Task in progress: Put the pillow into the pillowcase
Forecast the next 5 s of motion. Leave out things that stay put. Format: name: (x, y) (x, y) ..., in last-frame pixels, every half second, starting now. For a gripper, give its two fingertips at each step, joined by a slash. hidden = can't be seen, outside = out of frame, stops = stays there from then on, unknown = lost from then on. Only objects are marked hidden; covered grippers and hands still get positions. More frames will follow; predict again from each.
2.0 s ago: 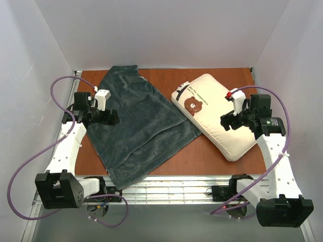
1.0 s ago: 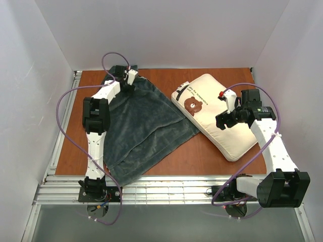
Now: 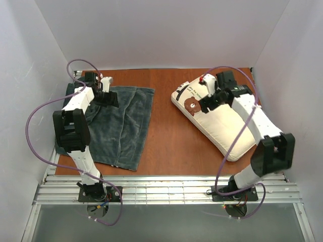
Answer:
cream pillow with bear print: (219, 116) (220, 116) (209, 116) (200, 123) (192, 128) (178, 133) (165, 112) (168, 100) (165, 101) (163, 101) (162, 101)
dark grey plush pillowcase: (106, 124) (106, 124) (106, 124) (106, 124) (106, 124) (104, 124) (98, 119) (100, 117) (99, 117) stops
left gripper: (119, 107)/(117, 94) (117, 107)/(113, 94) (120, 111)/(115, 98) (125, 114)/(128, 103) (122, 109)/(124, 105) (124, 104)/(125, 101) (125, 106)/(126, 103) (127, 110)/(127, 107) (120, 119)/(122, 114) (112, 128)/(118, 122) (114, 131)/(119, 125)
right gripper: (205, 113)/(199, 102) (195, 113)/(190, 103) (192, 125)/(189, 121) (192, 133)/(188, 130) (186, 137)/(181, 134) (166, 144)/(161, 141) (154, 124)/(150, 121) (156, 115)/(152, 112) (151, 114)/(147, 111) (147, 114)/(142, 110) (145, 113)/(141, 109)

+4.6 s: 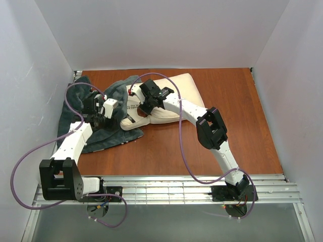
cream pillow with bear print: (162, 101) (162, 101) (161, 101) (161, 101) (160, 101) (160, 101) (158, 100) (155, 100) (156, 99) (158, 98) (160, 104)
dark grey plush pillowcase: (98, 115) (98, 114) (97, 113) (97, 112) (98, 114) (99, 117) (101, 119) (104, 123) (105, 122) stops
left gripper: (111, 130)/(117, 123) (114, 131)/(119, 126) (118, 133)/(122, 128) (120, 134)/(124, 130) (121, 131)/(124, 127) (121, 128)/(124, 125) (127, 123)/(128, 120) (133, 121)/(133, 118) (132, 120)/(132, 116) (134, 116)/(133, 112) (132, 108)/(129, 102)

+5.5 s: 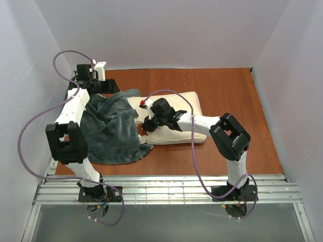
cream pillow with bear print: (163, 119) (163, 126) (163, 137) (166, 140) (166, 140) (166, 139) (168, 135) (171, 130) (171, 129) (170, 129) (169, 127)
dark grey plush pillowcase: (107, 126) (107, 124) (107, 120) (107, 121) (107, 121) (108, 121) (111, 120) (113, 118) (114, 117) (114, 115) (114, 112)
left gripper: (120, 92)/(115, 80) (132, 99)/(129, 90) (144, 96)/(142, 92) (148, 97)/(145, 91) (150, 94)/(145, 84) (150, 97)/(148, 92) (141, 96)/(138, 88) (131, 94)/(128, 84) (134, 106)/(136, 96) (143, 118)/(148, 111) (153, 125)/(156, 121)
right gripper: (147, 131)/(143, 127) (147, 134)/(143, 129) (156, 131)/(150, 126) (170, 118)/(162, 115) (175, 118)/(168, 119) (174, 115)/(169, 116) (176, 109)/(170, 109) (177, 103)/(170, 102) (174, 110)/(168, 109) (168, 124)/(163, 124) (163, 122)/(159, 122)

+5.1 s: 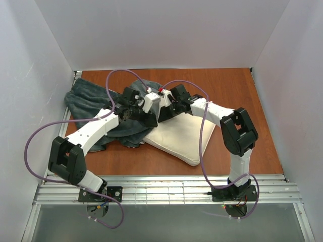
cream pillow with bear print: (169, 127) (168, 121) (167, 115) (167, 109) (165, 110) (164, 111) (164, 111) (161, 112) (157, 121) (157, 132) (158, 140)
dark grey plush pillowcase: (114, 112) (113, 108) (113, 105) (112, 101) (110, 103) (108, 104) (107, 104) (107, 106) (113, 117) (117, 124) (116, 124)
left gripper: (155, 127)/(157, 123) (143, 133)/(148, 127) (130, 139)/(139, 131) (118, 145)/(131, 135) (135, 149)/(139, 127) (139, 139)/(145, 122) (138, 133)/(142, 122) (150, 140)/(154, 130) (145, 130)/(156, 118) (142, 120)/(154, 110) (149, 120)/(157, 114)
right gripper: (161, 121)/(158, 120) (160, 118)/(157, 117) (159, 115)/(155, 113) (158, 112)/(153, 109) (155, 111)/(149, 110) (154, 111)/(148, 111) (154, 113)/(149, 113) (152, 111)/(148, 110) (151, 125)/(147, 125) (158, 129)/(153, 129) (171, 117)/(163, 117)

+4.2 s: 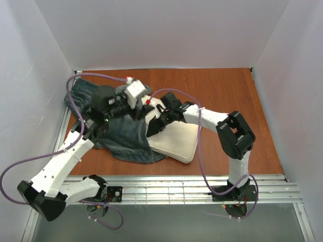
cream pillow with bear print: (156, 127) (157, 135) (158, 143) (159, 150) (160, 150) (160, 150) (158, 149) (153, 138) (145, 121) (150, 112) (155, 108)
dark grey plush pillowcase: (117, 123) (117, 124) (116, 125) (116, 126) (116, 126) (116, 126) (116, 125) (123, 118) (150, 100) (174, 103) (188, 108)
left gripper: (138, 119)/(153, 108) (145, 120)/(155, 112) (152, 121)/(158, 116) (158, 123)/(162, 122) (162, 132)/(170, 134) (165, 139)/(177, 144) (162, 136)/(172, 140) (152, 128)/(158, 130) (148, 133)/(153, 132) (136, 119)/(142, 114) (128, 105)/(130, 95)
right gripper: (151, 136)/(147, 136) (163, 124)/(157, 124) (175, 112)/(167, 113) (184, 104)/(174, 104) (177, 107)/(169, 105) (173, 110)/(167, 106) (175, 109)/(170, 106) (186, 120)/(181, 119) (193, 132)/(189, 130) (187, 137)/(183, 136) (178, 121)/(173, 118)

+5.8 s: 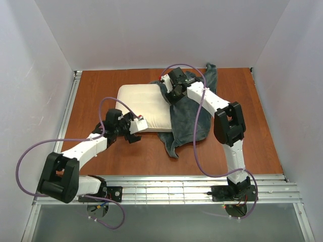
cream pillow with bear print: (155, 108) (154, 108) (156, 105) (157, 102) (159, 98) (161, 95) (162, 109) (166, 127) stops
dark grey plush pillowcase: (188, 108) (187, 109) (188, 105) (188, 102) (186, 96) (180, 92) (184, 106) (187, 119) stops
left gripper: (140, 140)/(132, 115) (141, 138)/(142, 118) (144, 128)/(146, 114) (147, 117)/(150, 110) (145, 107)/(148, 103) (140, 98)/(139, 92) (139, 110)/(145, 102) (135, 127)/(145, 116) (130, 120)/(123, 108) (133, 124)/(127, 115) (136, 125)/(132, 120)
right gripper: (173, 103)/(168, 98) (171, 102)/(166, 98) (176, 111)/(171, 106) (181, 119)/(177, 115) (168, 124)/(164, 120) (144, 130)/(138, 126) (166, 122)/(160, 118) (171, 98)/(164, 93) (155, 106)/(149, 102) (153, 107)/(147, 103) (151, 103)/(146, 99)

